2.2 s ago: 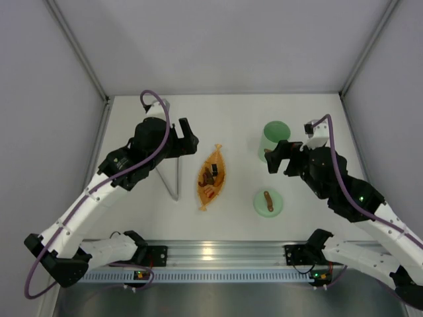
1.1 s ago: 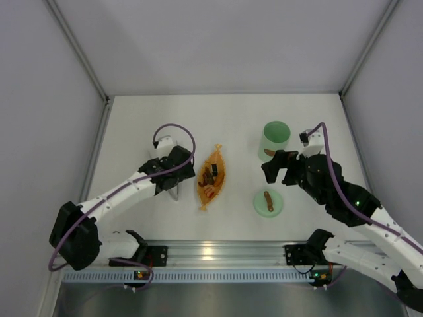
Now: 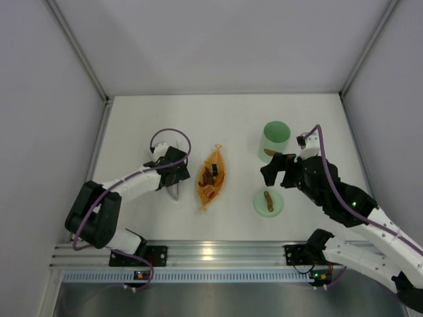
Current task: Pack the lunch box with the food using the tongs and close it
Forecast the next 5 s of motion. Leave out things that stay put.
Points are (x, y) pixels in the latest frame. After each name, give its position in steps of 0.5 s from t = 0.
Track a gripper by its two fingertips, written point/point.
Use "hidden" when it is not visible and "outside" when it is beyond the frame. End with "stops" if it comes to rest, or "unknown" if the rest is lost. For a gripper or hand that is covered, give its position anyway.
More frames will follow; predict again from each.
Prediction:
metal tongs: (169, 168) (169, 168) (169, 168) (172, 166) (175, 160) (181, 161) (194, 170) (204, 179) (206, 184) (208, 185) (211, 182)
robot's left gripper: (162, 184)/(182, 176) (161, 185)/(181, 179) (163, 184)/(179, 179) (168, 183)/(180, 179) (169, 174)/(181, 171) (174, 172)/(185, 170) (187, 181)/(198, 181) (195, 188)/(206, 188) (197, 189)/(208, 190) (200, 191)/(211, 192) (202, 191)/(209, 192)
robot's right gripper: (262, 168)/(287, 166) (262, 169)/(286, 167) (263, 171)/(287, 169) (263, 171)/(287, 169) (263, 171)/(287, 169) (263, 171)/(287, 169) (267, 169)/(292, 168) (270, 167)/(295, 167) stops

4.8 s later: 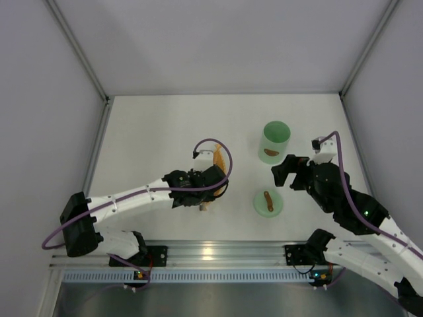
metal tongs: (209, 185) (214, 175) (238, 152) (257, 145) (264, 143) (261, 137) (230, 143) (208, 180) (205, 189) stops
black sushi roll: hidden hidden (247, 133) (268, 126) hidden hidden hidden hidden hidden hidden hidden
robot's left gripper: (202, 191)/(209, 192) (206, 183)/(213, 183) (230, 161)/(238, 162) (250, 152)/(257, 154) (255, 151)/(266, 153) (254, 148)/(265, 151) (218, 155)/(230, 157) (196, 190)/(207, 192) (194, 199)/(205, 200) stops
robot's right gripper: (273, 167)/(298, 167) (274, 168)/(299, 168) (285, 163)/(311, 165) (293, 167)/(320, 170) (296, 168)/(323, 171) (296, 168)/(323, 171) (296, 168)/(323, 171) stops

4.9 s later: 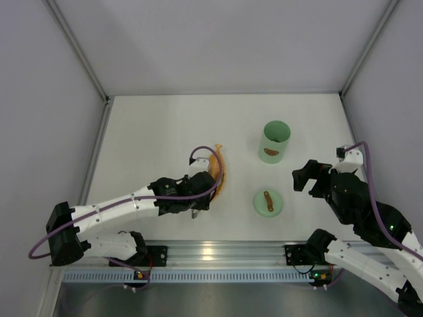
metal tongs: (206, 192) (206, 191) (206, 189) (207, 186) (220, 171) (249, 149) (267, 144) (266, 142) (245, 142) (204, 177) (202, 183)
brown meat piece: hidden (214, 174) (214, 173) (216, 170) (231, 155) (262, 131) (279, 126) hidden (276, 141) stops
robot's left gripper: (197, 199)/(208, 201) (198, 199)/(206, 200) (199, 198)/(205, 199) (201, 194)/(208, 195) (212, 179)/(218, 180) (245, 153)/(252, 155) (261, 151)/(267, 152) (258, 150)/(269, 153) (232, 149)/(244, 151) (190, 188)/(201, 190) (185, 197)/(196, 198)
robot's right gripper: (294, 171)/(321, 174) (294, 171)/(321, 174) (294, 171)/(321, 174) (294, 171)/(321, 174) (294, 171)/(321, 174) (296, 170)/(323, 173) (300, 169)/(327, 173) (302, 168)/(329, 172) (302, 168)/(329, 172) (299, 171)/(325, 174) (297, 172)/(323, 175)

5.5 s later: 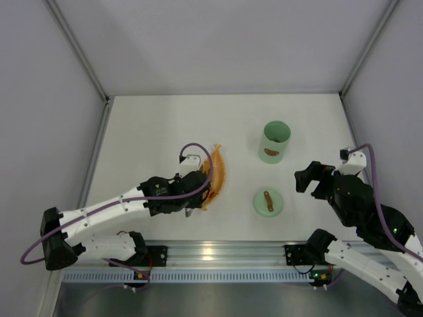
metal tongs: (199, 189) (201, 189) (202, 189) (202, 190) (203, 190) (220, 169) (263, 144) (266, 143) (267, 142) (250, 143) (211, 173)
reddish-brown sausage: hidden (210, 174) (211, 173) (212, 173) (213, 172) (234, 145) (280, 120) (282, 121) hidden hidden hidden
robot's left gripper: (190, 197)/(200, 198) (191, 197)/(202, 198) (193, 198)/(203, 199) (195, 199)/(203, 200) (196, 199)/(202, 199) (211, 177)/(217, 178) (256, 152)/(262, 154) (260, 151)/(266, 153) (257, 151)/(268, 153) (242, 154)/(253, 156) (200, 183)/(211, 184)

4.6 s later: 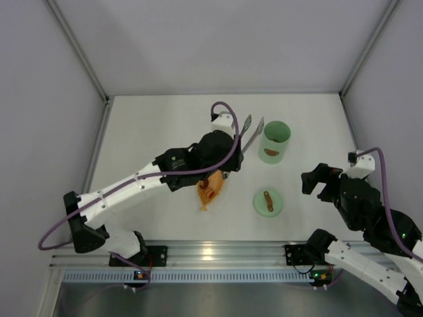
metal tongs: (243, 144) (205, 179) (193, 191) (193, 195) (195, 195) (198, 195) (200, 195) (207, 187) (222, 171) (260, 146) (269, 147)
curved dark red octopus piece: (204, 184) hidden (204, 184) (203, 183) (203, 181) (205, 179) (208, 178) (216, 169) (231, 153) (270, 128) (280, 131)
robot's left gripper: (231, 155)/(242, 157) (193, 189)/(203, 190) (184, 199)/(194, 200) (184, 202)/(194, 203) (187, 202)/(197, 203) (190, 202)/(199, 204) (194, 203)/(201, 204) (197, 197)/(204, 198) (216, 178)/(223, 179) (254, 153)/(261, 154) (261, 151)/(271, 154)
robot's right gripper: (303, 173)/(331, 178) (298, 176)/(325, 179) (296, 175)/(322, 179) (295, 176)/(321, 179) (295, 176)/(321, 179) (295, 176)/(321, 179) (295, 176)/(322, 179) (295, 176)/(322, 179) (296, 175)/(322, 179) (299, 174)/(326, 178) (302, 174)/(329, 179)

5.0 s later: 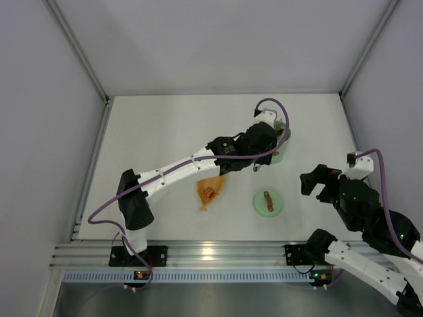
metal tongs: (269, 147) (271, 143) (225, 156) (191, 189) (191, 199) (194, 199) (195, 200) (198, 201) (198, 201) (201, 193) (212, 181)
curved dark red octopus piece: (280, 131) hidden (276, 139) stops
robot's left gripper: (261, 151)/(271, 154) (259, 150)/(271, 154) (215, 163)/(228, 166) (179, 197)/(192, 200) (178, 206)/(190, 209) (181, 204)/(193, 207) (185, 204)/(196, 208) (188, 206)/(198, 210) (189, 207)/(197, 210) (191, 199)/(198, 201) (206, 184)/(214, 186)
robot's right gripper: (302, 174)/(329, 179) (302, 174)/(329, 178) (302, 174)/(329, 178) (288, 175)/(316, 176) (281, 173)/(308, 173) (279, 173)/(306, 172) (279, 174)/(307, 173) (281, 173)/(309, 172) (282, 173)/(310, 172) stops

